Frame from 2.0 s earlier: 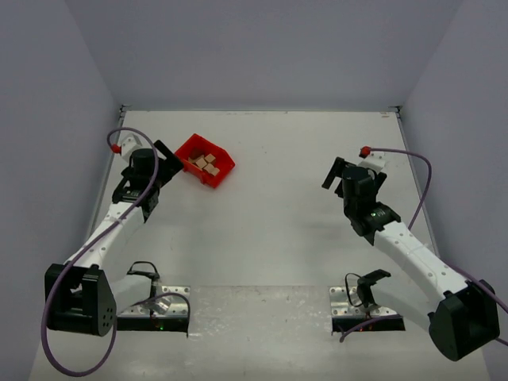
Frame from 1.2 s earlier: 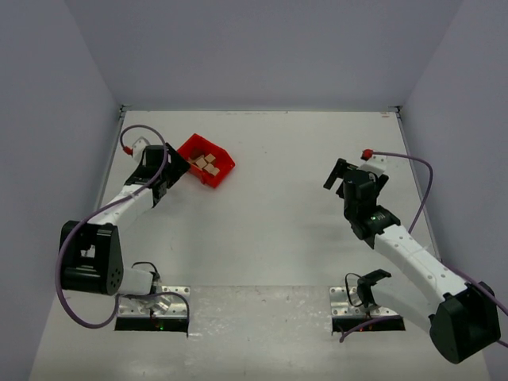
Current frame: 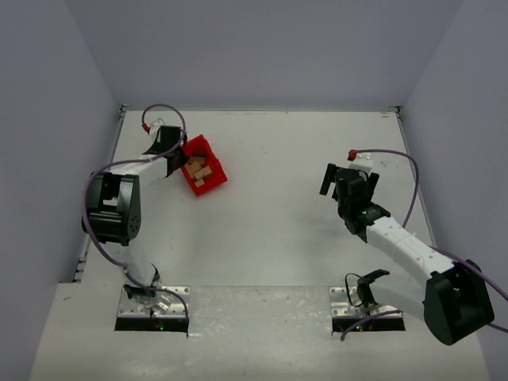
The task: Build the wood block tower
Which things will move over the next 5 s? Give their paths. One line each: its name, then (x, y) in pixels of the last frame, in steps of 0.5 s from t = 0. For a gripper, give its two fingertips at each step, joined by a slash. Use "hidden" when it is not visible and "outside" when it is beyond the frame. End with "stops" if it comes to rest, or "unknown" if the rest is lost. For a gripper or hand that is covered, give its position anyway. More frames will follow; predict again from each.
red plastic bin: (203, 165) (210, 166) (196, 172) (200, 182) (202, 191) (207, 189) (208, 193) (207, 191) (205, 186) (201, 185) (204, 180)
long light wooden plank: (190, 171) hidden hidden hidden hidden hidden hidden hidden (231, 205) hidden hidden
light wooden cylinder: (206, 171) hidden hidden hidden hidden hidden hidden (304, 205) (306, 206) (309, 214) (313, 221)
light wooden cylinder: (199, 183) hidden hidden (210, 202) (205, 214) hidden hidden (337, 227) (346, 250) (339, 273) (337, 281)
wooden cube with ring mark: (195, 167) hidden hidden hidden hidden hidden hidden (230, 220) stops
plain wooden cube: (199, 175) hidden hidden hidden hidden hidden hidden (243, 217) (243, 217) hidden (243, 217)
robot's left gripper: (180, 160)/(181, 159) (189, 151)/(190, 151) (182, 156)/(183, 156) (194, 163)/(195, 164) (200, 170)/(201, 170) (216, 172)/(216, 173) (209, 179)/(209, 180) (212, 174)/(212, 175) (212, 164)/(212, 165) (210, 171)/(210, 172) (223, 161)/(222, 162)
robot's right gripper: (329, 179)/(357, 187) (322, 178)/(349, 183) (314, 180)/(341, 183) (313, 182)/(339, 185) (312, 184)/(339, 186) (310, 186)/(337, 188) (310, 188)/(336, 190) (324, 201)/(348, 210) (338, 208)/(359, 223) stops

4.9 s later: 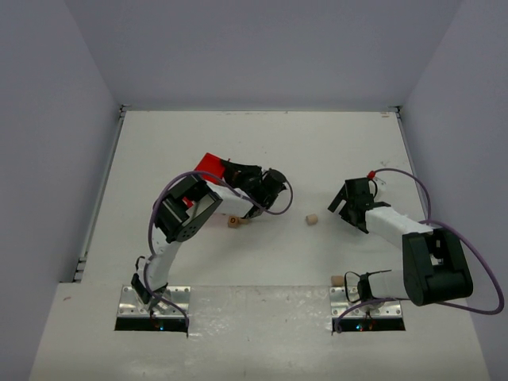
red plastic bin: (203, 179) (207, 182) (202, 166) (197, 160) (186, 171) (161, 169) stops
light wooden cylinder: (312, 219) (315, 226) (320, 237) (325, 249) (330, 260) (335, 271) stops
robot's left gripper: (222, 160)/(221, 161) (229, 164)/(229, 165) (227, 161)/(226, 162) (186, 125)/(187, 126) (156, 161)/(158, 160) (135, 173)/(138, 170) (128, 168)/(146, 147) (168, 161)/(191, 148) stops
robot's right gripper: (335, 208)/(356, 224) (334, 208)/(355, 223) (334, 208)/(355, 223) (332, 209)/(353, 224) (327, 211)/(349, 225) (327, 212)/(349, 225) (312, 212)/(336, 218) (283, 212)/(305, 205) (257, 209)/(275, 192) (232, 201)/(251, 186) (224, 210)/(246, 199)

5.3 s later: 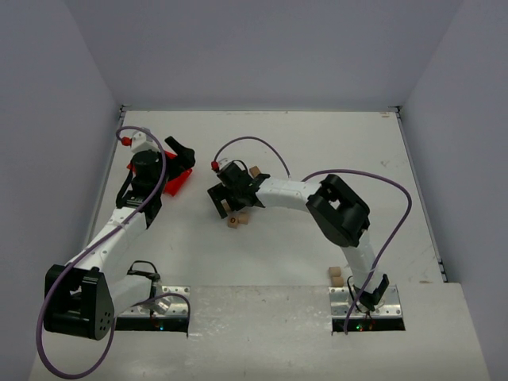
long light wooden plank: (233, 206) (233, 206) (233, 206) (223, 206) (227, 189) (252, 184) (269, 216) (283, 242) (274, 239) (272, 242) (271, 243)
robot's right gripper: (221, 211)/(243, 199) (221, 216)/(240, 201) (216, 220)/(228, 199) (219, 215)/(222, 209) (212, 200)/(213, 194) (271, 159)/(272, 152) (288, 225)/(288, 219) (281, 245)/(281, 239) (271, 241)/(272, 235) (269, 246)/(270, 240) (268, 252)/(269, 236)

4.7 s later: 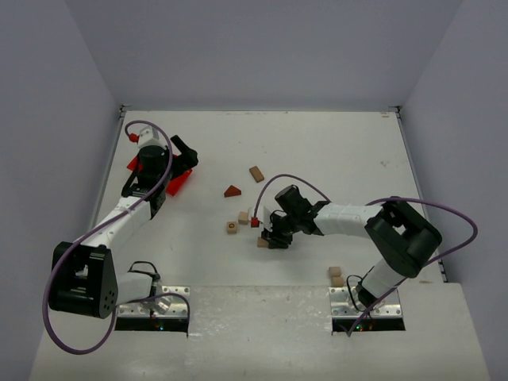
light wooden cylinder: (335, 271) (335, 271) (335, 271) (335, 271) (335, 271) (335, 271) (328, 264) (303, 232) (286, 219) stops
robot's left gripper: (172, 163)/(195, 153) (171, 161)/(194, 151) (176, 151)/(199, 145) (186, 144)/(208, 142) (191, 146)/(213, 145) (191, 145)/(213, 144) (193, 144)/(214, 143) (254, 171)/(265, 192) (280, 199)/(282, 228) (283, 204)/(284, 226) (285, 215)/(285, 221)
robot's right gripper: (268, 247)/(269, 241) (268, 250)/(271, 229) (251, 193)/(264, 167) (297, 184)/(325, 184) (319, 255)/(344, 260) (320, 267)/(340, 272) (327, 267)/(334, 269) (298, 225)/(304, 228) (282, 216)/(285, 219) stops

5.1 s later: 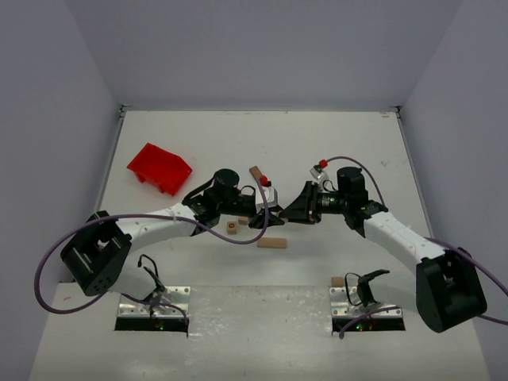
light wooden cylinder: (283, 217) (280, 213) (269, 222) hidden hidden hidden hidden hidden hidden hidden hidden
robot's left gripper: (285, 214)/(285, 221) (284, 210)/(285, 217) (272, 220)/(274, 226) (265, 230)/(269, 234) (261, 234)/(265, 238) stops
robot's right gripper: (280, 216)/(282, 219) (280, 208)/(293, 217) (313, 186)/(333, 197) (326, 197)/(348, 210) stops

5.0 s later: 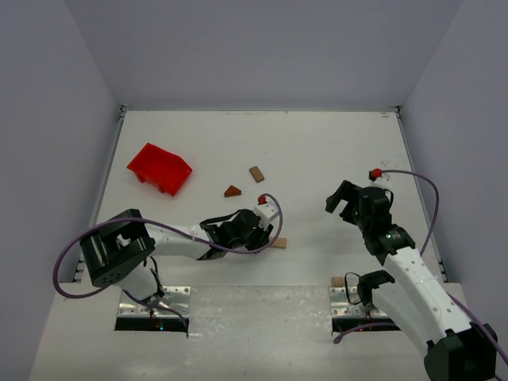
robot's left gripper: (264, 235)/(268, 239) (263, 234)/(268, 240) (263, 234)/(269, 241) (263, 233)/(270, 241) (264, 233)/(270, 240) (265, 233)/(270, 239) (263, 227)/(275, 240) (271, 201)/(292, 221) (237, 150)/(264, 159) (198, 146)/(226, 144) (197, 147)/(225, 145)
robot's right gripper: (328, 198)/(352, 209) (328, 198)/(351, 209) (327, 198)/(350, 209) (327, 198)/(350, 209) (327, 198)/(350, 209) (327, 199)/(350, 209) (325, 199)/(348, 209) (325, 204)/(349, 214) (316, 248)/(342, 255) (320, 270)/(345, 275) (325, 278)/(344, 282)

